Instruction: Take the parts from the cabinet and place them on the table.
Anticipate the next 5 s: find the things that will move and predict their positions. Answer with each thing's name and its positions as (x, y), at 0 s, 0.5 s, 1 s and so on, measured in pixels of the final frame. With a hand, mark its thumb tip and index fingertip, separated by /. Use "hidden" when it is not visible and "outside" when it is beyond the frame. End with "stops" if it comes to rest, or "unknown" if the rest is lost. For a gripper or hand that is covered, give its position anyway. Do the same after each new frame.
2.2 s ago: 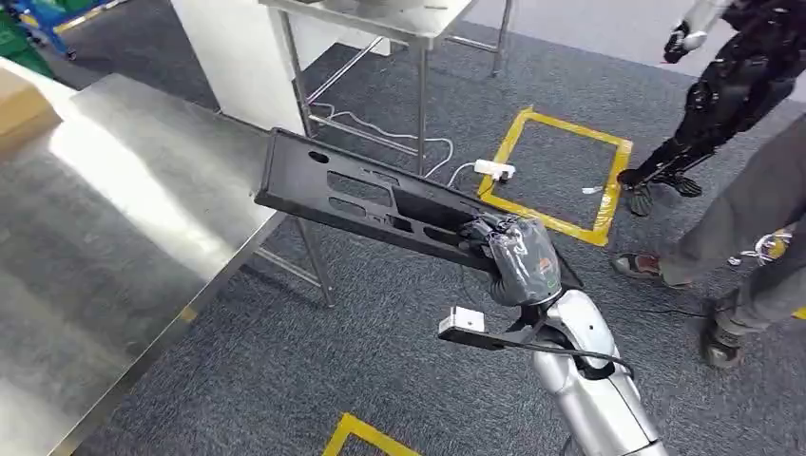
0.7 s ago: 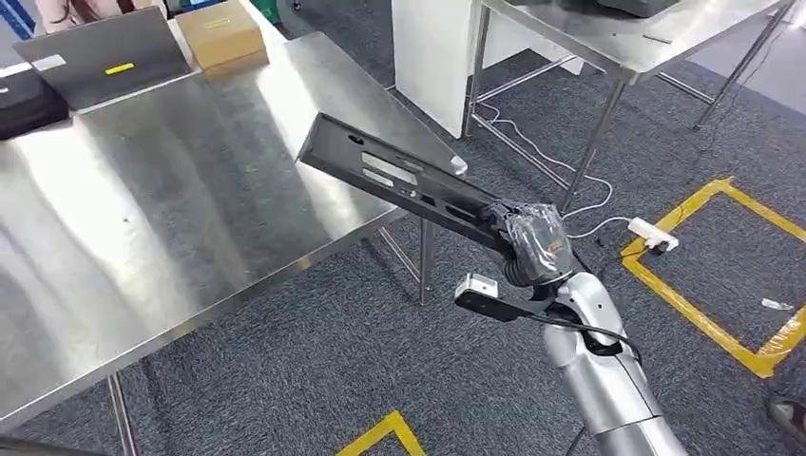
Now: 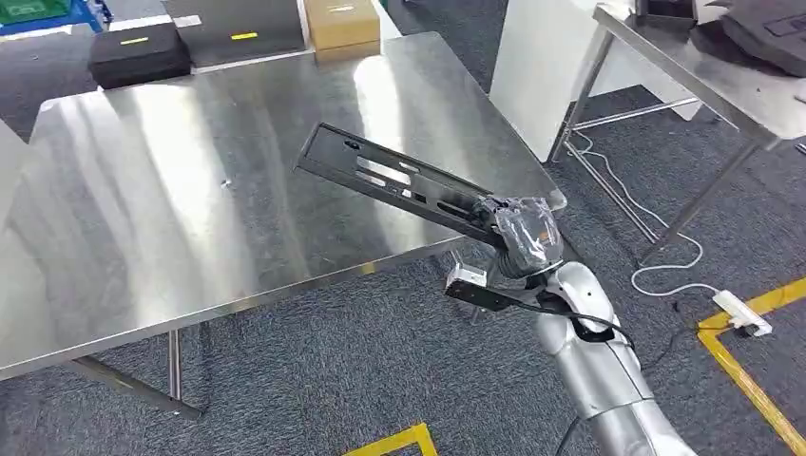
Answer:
black plastic license plate holder: (436, 203) (416, 171) (430, 179) (426, 182) (451, 189) (463, 193) (462, 223) (467, 230) (476, 233) stops
silver five-fingered robot hand: (479, 237)/(474, 208) (451, 197)/(445, 172) (450, 199)/(443, 174) (442, 198)/(433, 169) (472, 200)/(465, 148) (525, 184)/(548, 117) (576, 154)/(619, 94) (628, 136)/(686, 80) outside outside outside
left hand of person in pink blouse: outside outside outside outside outside outside outside outside outside (263, 28)/(258, 40) (266, 51)/(271, 63)
right hand of person in pink blouse: outside outside outside outside outside outside outside outside outside (332, 57)/(344, 71) (344, 152)/(380, 160)

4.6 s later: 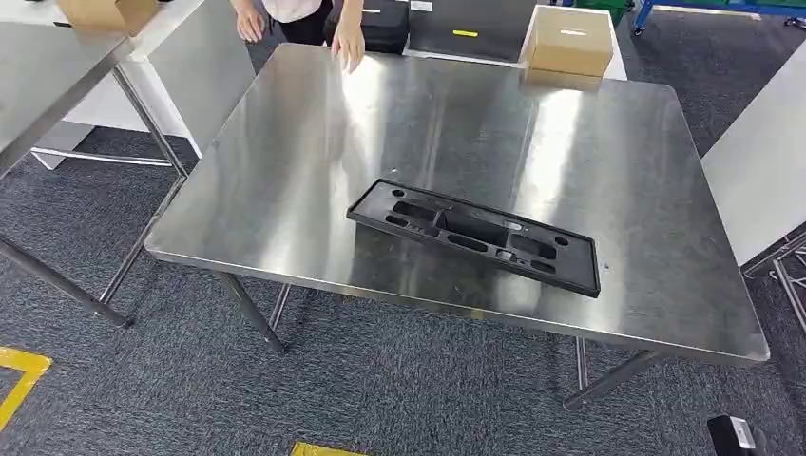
left hand of person in pink blouse: (263, 28)/(258, 40) (266, 57)/(274, 69) outside outside outside outside outside outside outside outside outside
right hand of person in pink blouse: (332, 57)/(344, 71) (347, 176)/(389, 182) outside outside outside outside outside outside outside outside outside

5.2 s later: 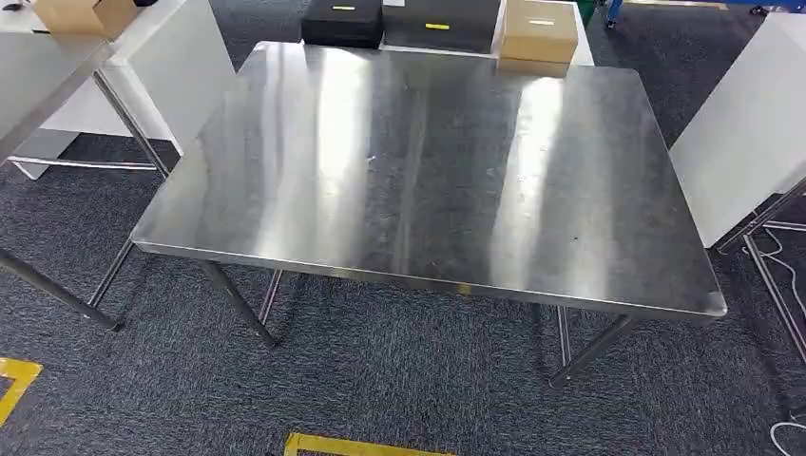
left hand of person in white T-shirt: outside outside outside outside outside outside outside outside outside (665, 92)/(659, 87) (565, 64)/(559, 59)

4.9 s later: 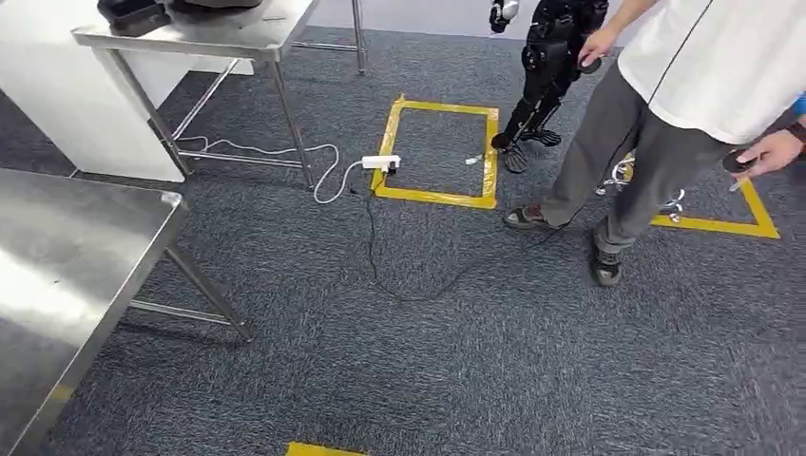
left hand of person in white T-shirt: (584, 65)/(578, 60) (494, 56)/(488, 52) (407, 52)/(400, 49) (319, 57)/(312, 55) (232, 65)/(223, 64) (155, 82)/(145, 81) (42, 129)/(29, 129) outside outside outside outside
right hand of person in white T-shirt: (738, 160)/(733, 178) (645, 121)/(642, 136) (553, 93)/(553, 107) (463, 80)/(467, 92) (378, 71)/(384, 82) (315, 73)/(322, 84) (217, 93)/(225, 105) (127, 117)/(140, 127) (18, 165)/(32, 178) outside outside

